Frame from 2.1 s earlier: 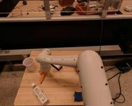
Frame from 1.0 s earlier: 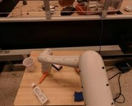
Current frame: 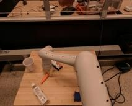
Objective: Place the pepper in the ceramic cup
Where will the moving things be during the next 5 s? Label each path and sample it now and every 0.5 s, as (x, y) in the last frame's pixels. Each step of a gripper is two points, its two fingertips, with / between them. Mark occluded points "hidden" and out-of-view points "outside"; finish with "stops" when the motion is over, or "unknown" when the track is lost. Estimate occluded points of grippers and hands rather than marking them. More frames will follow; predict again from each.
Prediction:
orange pepper: (46, 78) (46, 76) (46, 75) (46, 73) (46, 71) (46, 70) (46, 68) (46, 68) (45, 67) (44, 66) (43, 65)
robot's right gripper: (51, 77)/(45, 74) (51, 77)/(45, 74) (50, 77)/(46, 75) (50, 76)/(47, 74) (49, 71)/(49, 71) (49, 68)/(49, 68) (49, 66)/(49, 65) (48, 65)/(48, 64) (47, 64)/(47, 63) (47, 63)/(46, 63) (46, 62)/(45, 62)

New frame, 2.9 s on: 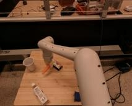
orange pepper: (47, 69) (46, 68) (45, 67) (44, 66) (44, 65) (43, 64) (42, 63) (41, 62) (41, 61) stops
robot's right gripper: (50, 66)/(49, 66) (48, 65)/(48, 64) (47, 64)/(47, 64) (47, 63)/(46, 63) (46, 62)/(46, 62) (45, 61)/(45, 60) (45, 59)/(44, 59) (45, 59)/(44, 58) (44, 59)/(43, 58) (44, 59)/(43, 58) (45, 59)/(44, 58)

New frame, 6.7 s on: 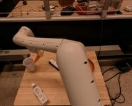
orange pepper: (38, 58) (37, 56) (36, 55) (34, 55) (33, 55) (32, 56) (31, 58) (30, 59) stops
robot's right gripper: (41, 55)/(41, 55) (41, 53)/(41, 53) (40, 52)/(39, 52) (38, 52)/(37, 51) (37, 53)/(36, 52) (36, 54)/(36, 53) (35, 55)/(35, 54) (34, 55)/(34, 55) (33, 56)/(33, 55) (33, 56)/(31, 55) (32, 56)/(30, 55)

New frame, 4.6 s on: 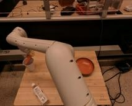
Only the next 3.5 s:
orange pepper: (28, 59) (29, 59) (30, 60) (30, 60) (31, 60) (32, 60) (33, 60) (31, 59)
translucent plastic cup: (29, 64) (29, 64) (28, 65) (28, 65) (27, 65) (27, 66) stops
robot's right gripper: (33, 56)/(31, 55) (32, 56)/(30, 55) (33, 56)/(28, 55) (35, 57)/(28, 56) (35, 57)/(29, 56) (38, 58)/(31, 56) (35, 57)/(34, 57) (33, 56)/(32, 56)

